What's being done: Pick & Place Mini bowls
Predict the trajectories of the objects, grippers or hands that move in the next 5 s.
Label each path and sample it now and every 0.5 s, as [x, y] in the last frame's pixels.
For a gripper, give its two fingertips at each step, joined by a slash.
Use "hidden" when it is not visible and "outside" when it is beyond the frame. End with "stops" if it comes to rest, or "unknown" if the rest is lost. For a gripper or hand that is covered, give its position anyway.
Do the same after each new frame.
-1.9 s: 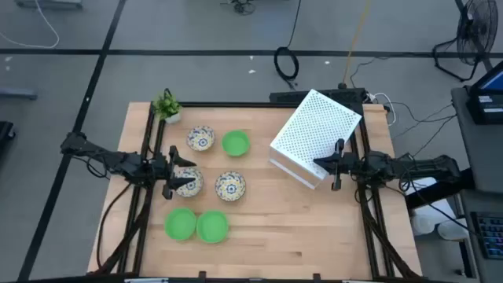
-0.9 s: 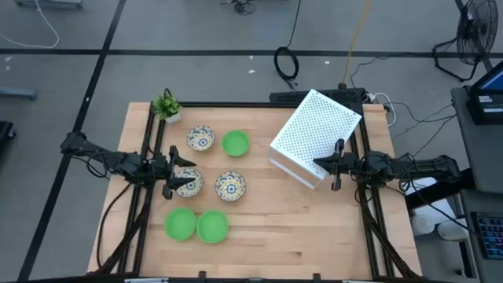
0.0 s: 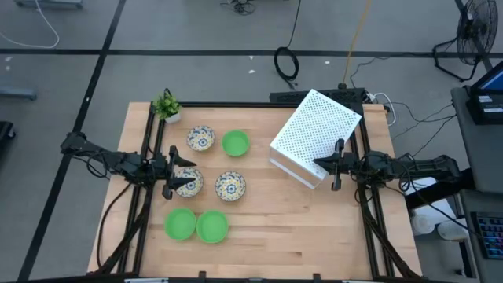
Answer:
robot's left gripper: [197, 165]/[196, 179] [197, 165]/[196, 179] [197, 165]/[196, 179] [197, 165]/[196, 179] [197, 165]/[196, 179] [197, 165]/[196, 179] [191, 155]/[190, 170] [189, 151]/[188, 163] [187, 141]/[191, 152] [189, 142]/[193, 153] [182, 135]/[188, 141]
robot's right gripper: [312, 162]/[312, 162] [312, 162]/[312, 162] [312, 162]/[312, 162] [312, 162]/[312, 162] [312, 162]/[312, 162] [312, 162]/[312, 162] [312, 164]/[312, 164] [314, 161]/[314, 161] [318, 187]/[318, 187] [300, 198]/[300, 198] [299, 196]/[299, 196]

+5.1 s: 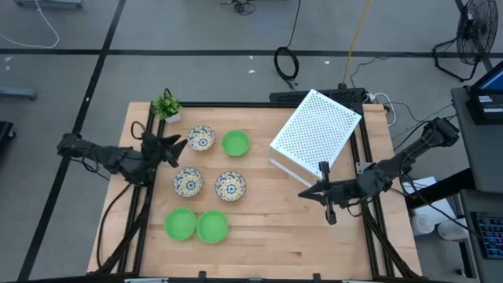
patterned yellow mini bowl: [201, 138] [201, 138] [201, 138] [201, 138] [202, 138] [206, 132] [221, 138] [241, 148] [249, 149] [248, 149] [251, 153]
robot's left gripper: [182, 135]/[188, 140] [182, 132]/[192, 137] [181, 137]/[192, 141] [181, 137]/[192, 140] [189, 138]/[192, 140] [195, 126]/[196, 126] [217, 127]/[217, 128] [233, 142]/[234, 142] [245, 144]/[245, 145] [241, 142]/[241, 142] [246, 145]/[246, 145]
robot's right gripper: [299, 196]/[299, 196] [298, 195]/[298, 195] [297, 197]/[297, 197] [297, 197]/[297, 197] [297, 197]/[297, 197] [297, 197]/[297, 197] [286, 193]/[286, 193] [276, 173]/[277, 171] [266, 161]/[274, 146] [263, 167]/[269, 152] [260, 158]/[266, 144]

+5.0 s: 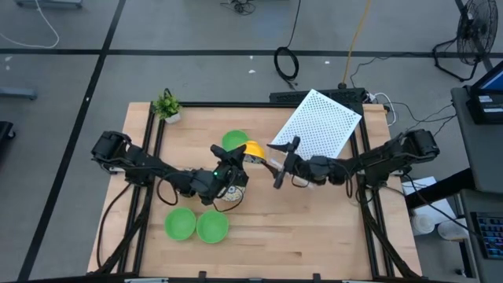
patterned yellow mini bowl: [251, 153] [257, 146] [260, 148] [276, 132] [299, 116] [324, 112] [326, 116] stops
robot's left gripper: [246, 145]/[246, 145] [252, 147]/[252, 148] [253, 148]/[259, 158] [242, 147]/[255, 163] stops
robot's right gripper: [260, 158]/[266, 144] [264, 141]/[266, 137] [265, 138]/[266, 138] [279, 124]/[279, 123] [309, 104]/[309, 103] [332, 107]/[332, 107] [334, 112]/[334, 112] [332, 115]/[333, 115] [335, 113]/[340, 110] [335, 107]/[341, 104] [320, 90]/[324, 86]

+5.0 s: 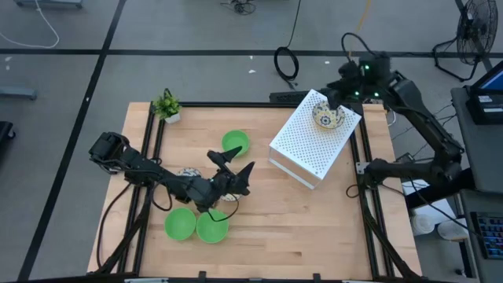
robot's left gripper: [242, 147]/[253, 162] [247, 167]/[245, 189] [227, 166]/[228, 185] [219, 165]/[225, 182] [214, 167]/[221, 181] [214, 169]/[221, 183] [216, 167]/[223, 181] [217, 166]/[224, 181] [217, 168]/[225, 182] [224, 169]/[232, 183] [220, 174]/[228, 187]
robot's right gripper: [320, 90]/[324, 86] [296, 137]/[294, 129] [288, 202]/[284, 193] [289, 198]/[287, 189] [289, 200]/[288, 191] [289, 200]/[288, 191] [289, 200]/[288, 191] [289, 200]/[288, 191] [289, 200]/[288, 191] [308, 175]/[309, 166] [315, 174]/[317, 165]

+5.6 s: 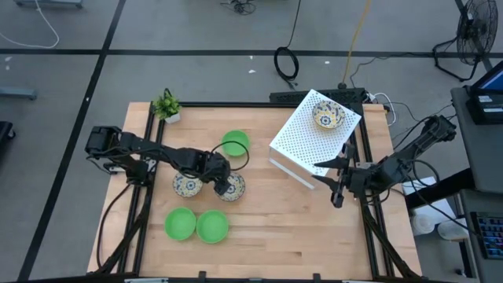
patterned yellow mini bowl: [230, 186] [227, 184] [223, 182] [220, 180] [220, 180] [220, 180] [220, 180] [220, 180] [220, 180] [222, 178] [224, 177]
robot's left gripper: [212, 172]/[223, 183] [205, 171]/[217, 182] [202, 162]/[215, 172] [206, 164]/[219, 174] [206, 163]/[218, 174] [206, 163]/[218, 174] [206, 165]/[218, 175] [206, 165]/[218, 175] [209, 168]/[214, 172] stops

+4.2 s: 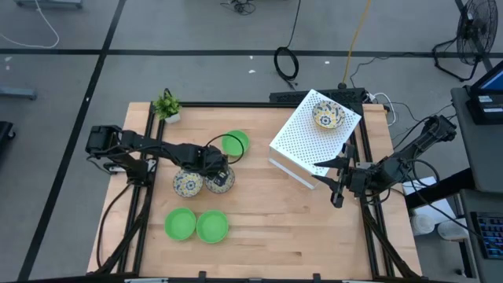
patterned yellow mini bowl: [219, 179] [224, 177] [224, 177] [224, 177] [224, 177] [225, 178] [226, 178] [227, 178] [230, 177] stops
robot's left gripper: [210, 168]/[213, 171] [212, 169]/[213, 170] [212, 168]/[214, 169] [212, 167]/[214, 169] [212, 168]/[214, 169] [214, 169]/[214, 169] [213, 169]/[214, 170] [216, 168]/[217, 169] [222, 167]/[223, 167] [226, 163]/[226, 164] [228, 161]/[229, 162]

